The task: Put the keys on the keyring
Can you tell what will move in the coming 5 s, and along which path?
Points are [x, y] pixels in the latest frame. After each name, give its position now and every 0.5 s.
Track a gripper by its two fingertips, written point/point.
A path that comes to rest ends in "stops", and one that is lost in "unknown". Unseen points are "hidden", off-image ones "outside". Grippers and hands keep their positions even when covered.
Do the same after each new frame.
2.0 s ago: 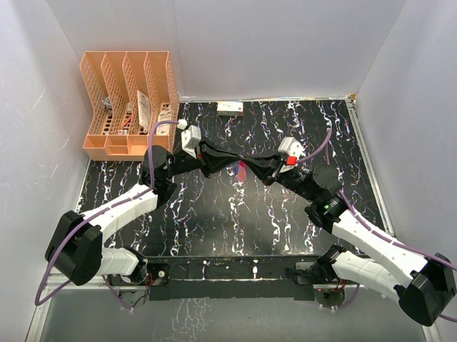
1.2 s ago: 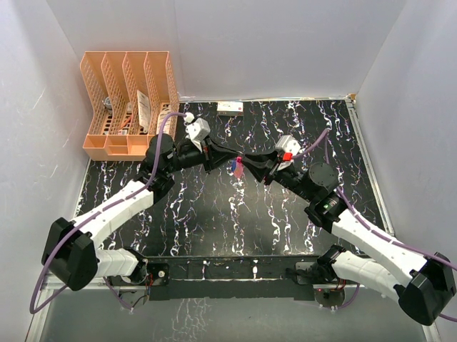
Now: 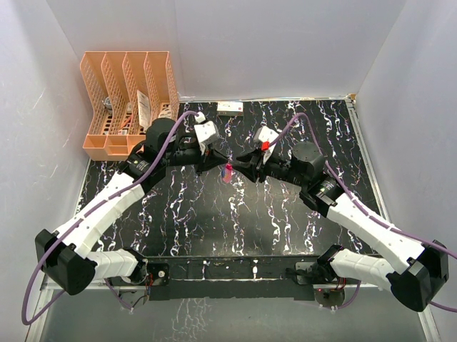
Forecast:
keyring with pink strap: [228, 172] [228, 173] [228, 174] [230, 170] [233, 163] [233, 160] [240, 162] [243, 161] [247, 155] stops
blue-headed key: [226, 170] [226, 171] [227, 172] [226, 168] [230, 158] [231, 154] [231, 153] [233, 152] [240, 155] stops
robot's left gripper: [228, 159]/[228, 160] [228, 161]/[229, 163] [229, 162]/[229, 163] [225, 150]/[229, 158] [222, 153]/[227, 162] [227, 149]/[231, 157] [232, 154]/[233, 156] [234, 154]/[235, 156] [243, 157]/[243, 158] [246, 157]/[246, 158] [245, 157]/[247, 163]
robot's right gripper: [232, 164]/[235, 159] [230, 165]/[232, 160] [229, 163]/[230, 162] [230, 158]/[230, 158] [235, 149]/[235, 149] [235, 146]/[235, 146] [236, 146]/[236, 146] [237, 146]/[237, 146] [239, 145]/[239, 145] [240, 142]/[240, 142] [243, 140]/[243, 139]

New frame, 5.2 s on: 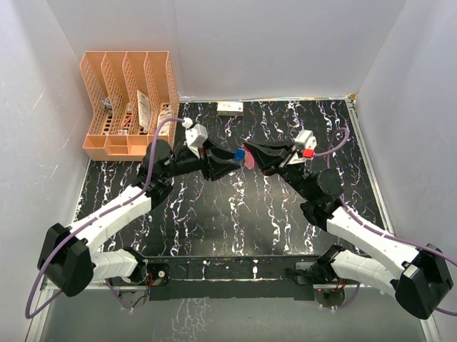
keyring with pink strap: [248, 157] [250, 161] [248, 168] [246, 170] [243, 168] [237, 167] [234, 174] [234, 178] [235, 179] [235, 178] [236, 175]
blue-headed key: [241, 152] [243, 157] [240, 165] [238, 167] [236, 166] [234, 167] [232, 174] [232, 179] [232, 180] [231, 178] [232, 174]
robot's left gripper: [237, 155]/[240, 164] [226, 146]/[233, 158] [231, 146]/[235, 155] [239, 152]/[240, 156] [239, 154]/[239, 155] [233, 156]/[234, 157] [233, 166]/[233, 167] [234, 169]/[234, 170] [234, 171]/[235, 173] [234, 170]/[234, 172] [233, 161]/[234, 167]
robot's right gripper: [245, 140]/[246, 140] [246, 145]/[246, 145] [241, 154]/[241, 154] [240, 156]/[240, 155] [238, 158]/[240, 155] [243, 153]/[250, 146] [238, 162]/[241, 156] [236, 170]/[239, 164] [235, 170]/[235, 169] [234, 170]/[234, 170] [235, 166]/[235, 166]

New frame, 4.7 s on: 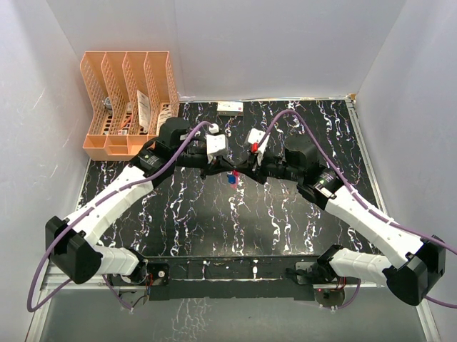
keyring with pink strap: [236, 178] [237, 172] [239, 166] [243, 161] [241, 158] [241, 158] [241, 157] [247, 160] [249, 161] [245, 161] [244, 159]
blue-headed key: [231, 177] [233, 171] [236, 163] [239, 158] [237, 155] [239, 155] [240, 155] hidden hidden [237, 148] [238, 147]
robot's left gripper: [234, 167]/[234, 169] [228, 157]/[231, 166] [219, 151]/[225, 162] [223, 143]/[229, 153] [232, 149]/[237, 159] [237, 151]/[242, 162] [238, 149]/[243, 159] [240, 150]/[240, 152] [242, 150]/[243, 151] [236, 144]/[237, 146] [235, 144]/[236, 145]
robot's right gripper: [234, 168]/[234, 168] [237, 162]/[237, 162] [242, 154]/[242, 154] [246, 151]/[246, 151] [245, 147]/[245, 147] stops

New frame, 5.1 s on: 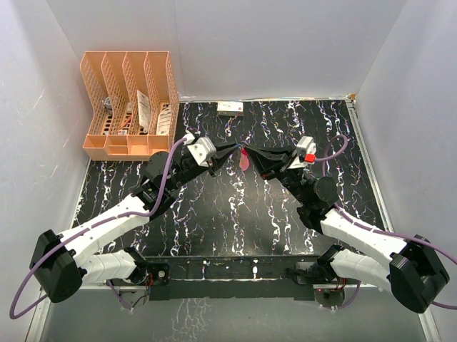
blue-headed key: [238, 147] [239, 147] [241, 155] [241, 156] [241, 156] [239, 155] [236, 152] [233, 151] [234, 152] [234, 151] [232, 147]
robot's left gripper: [235, 143]/[237, 145] [235, 143]/[239, 149] [237, 154]/[241, 161] [238, 154]/[243, 162] [240, 153]/[245, 163] [240, 153]/[245, 160] [239, 154]/[240, 155] [232, 152]/[233, 153] [236, 155]/[237, 156] [232, 151]/[233, 153] [229, 147]/[230, 148]

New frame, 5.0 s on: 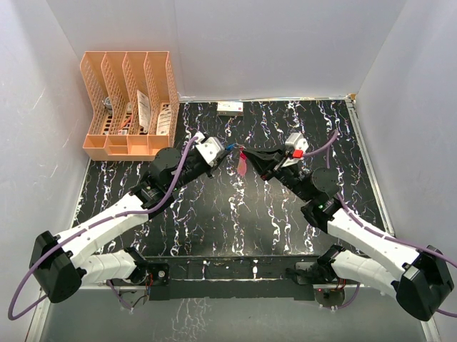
keyring with pink strap: [241, 162] [239, 161] [240, 158] [240, 155] [241, 153] [240, 152] [239, 153] [246, 153] [243, 151] [239, 161] [235, 172]
blue-headed key: [232, 147] [232, 146] [232, 145] [228, 142] [233, 145] [237, 147] [238, 147] [233, 152] hidden [234, 163] [233, 169]
robot's left gripper: [230, 147]/[231, 148] [232, 147]/[233, 148] [229, 147]/[230, 148] [226, 145]/[227, 146] [206, 138]/[218, 146] [194, 136]/[207, 142] [190, 136]/[204, 142] stops
robot's right gripper: [244, 149]/[244, 148] [239, 147]/[239, 147] [241, 146]/[241, 146] [239, 138]/[240, 138] [237, 137]/[238, 136] [236, 138]/[236, 138] [237, 142]/[237, 142] [241, 142]/[241, 142] [238, 148]/[238, 148] [237, 151]/[237, 151] [237, 156]/[237, 156]

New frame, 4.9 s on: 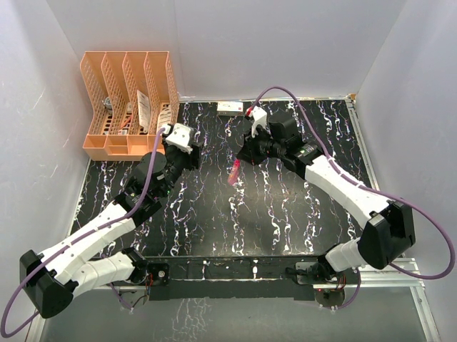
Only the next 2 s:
blue-headed key: [233, 169] [233, 170] [229, 175] [240, 164] [251, 166]
robot's left gripper: [188, 135]/[202, 141] [188, 136]/[202, 141] [186, 135]/[200, 140] [179, 134]/[206, 143] [178, 129]/[208, 132]
robot's right gripper: [237, 155]/[237, 155] [236, 161]/[236, 161] [226, 165]/[226, 165] [241, 155]/[253, 153] [256, 135]/[279, 136]

